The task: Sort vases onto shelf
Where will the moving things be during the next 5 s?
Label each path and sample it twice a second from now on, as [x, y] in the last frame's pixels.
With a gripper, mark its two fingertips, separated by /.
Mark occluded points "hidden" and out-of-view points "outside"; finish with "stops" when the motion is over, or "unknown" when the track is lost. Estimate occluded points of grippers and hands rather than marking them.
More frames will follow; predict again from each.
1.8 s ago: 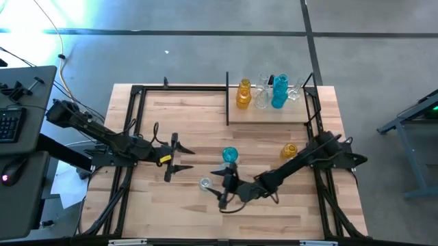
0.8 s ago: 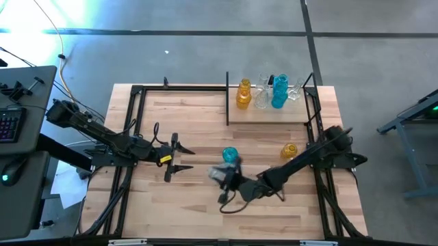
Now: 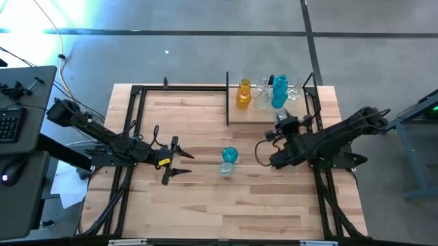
clear glass vase: [282, 118] [286, 115] [290, 112] [294, 109] [293, 109] [293, 108] [294, 106] [294, 105] [293, 105] [294, 102] [294, 101]
robot's right gripper: [278, 112]/[282, 110] [296, 105]/[300, 104] [295, 102]/[299, 102] [291, 102]/[295, 102] [290, 102]/[294, 102] [290, 100]/[298, 100] [294, 96]/[302, 97] [288, 98]/[294, 97] [285, 114]/[286, 114] [291, 108]/[291, 108] [295, 115]/[295, 115]

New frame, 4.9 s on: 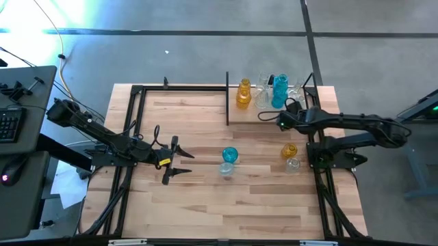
robot's left gripper: [194, 159]/[192, 171] [196, 153]/[195, 163] [198, 145]/[198, 146] stops
robot's right gripper: [296, 114]/[296, 114] [296, 116]/[296, 116] [298, 109]/[298, 109] [298, 105]/[298, 105] [297, 107]/[297, 107] [299, 105]/[300, 105] [298, 106]/[298, 106] [288, 133]/[288, 133] [293, 161]/[299, 156] stops

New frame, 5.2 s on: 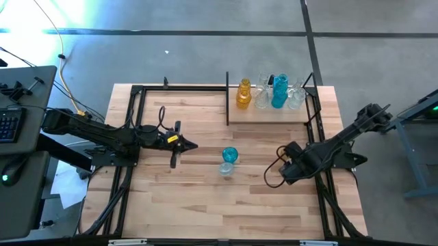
clear glass vase: [293, 165] hidden hidden hidden hidden hidden hidden hidden hidden hidden [302, 113]
robot's right gripper: [291, 165]/[300, 159] [287, 167]/[296, 161] [285, 166]/[290, 163] [277, 163]/[279, 160] [276, 170]/[284, 163] [272, 169]/[279, 162] [271, 166]/[276, 162] [268, 165]/[274, 159] [267, 165]/[272, 160] [271, 157]/[275, 152] [293, 125]/[297, 122]

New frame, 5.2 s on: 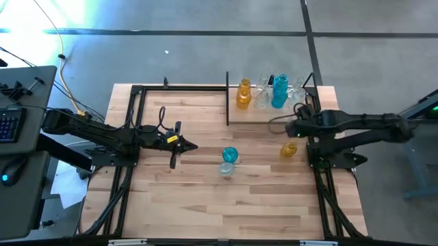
small blue glass vase: [230, 155] [230, 155] [230, 155] [230, 155] [230, 155] [230, 155] [230, 155] [230, 155] [230, 155] [234, 152] [254, 134]
robot's right gripper: [297, 120]/[302, 119] [298, 114]/[303, 112] [299, 110]/[305, 109] [298, 110]/[306, 108] [296, 109]/[306, 107] [297, 102]/[305, 100] [271, 123]/[271, 122] [239, 155]/[240, 151] [227, 158]/[233, 148] [227, 154]/[231, 148] [237, 142]/[240, 138]

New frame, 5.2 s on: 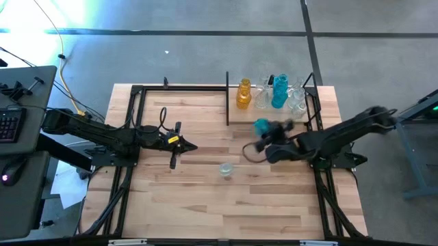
small blue glass vase: [262, 127] [284, 115] [283, 113] [281, 112] stops
robot's right gripper: [258, 126]/[262, 123] [281, 111]/[286, 110] [281, 107]/[285, 106] [277, 107]/[282, 106] [277, 106]/[285, 105] [278, 103]/[287, 102] [276, 114]/[280, 112] [281, 116]/[281, 116] [277, 118]/[278, 118] [264, 135]/[264, 135] [243, 173]/[244, 169]

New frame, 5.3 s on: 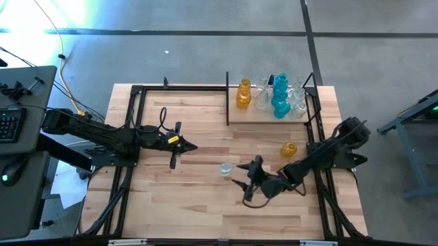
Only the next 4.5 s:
clear glass vase: [226, 170] [226, 170] [226, 170] [225, 170] [226, 168] [238, 146] [253, 120] [261, 102] stops
robot's right gripper: [232, 180]/[237, 168] [225, 174]/[228, 160] [224, 171]/[226, 159] [223, 171]/[224, 162] [223, 168]/[224, 163] [243, 142]/[245, 136] [253, 118]/[256, 114] [254, 112]/[256, 108] [255, 109]/[258, 105] [256, 109]/[259, 104]

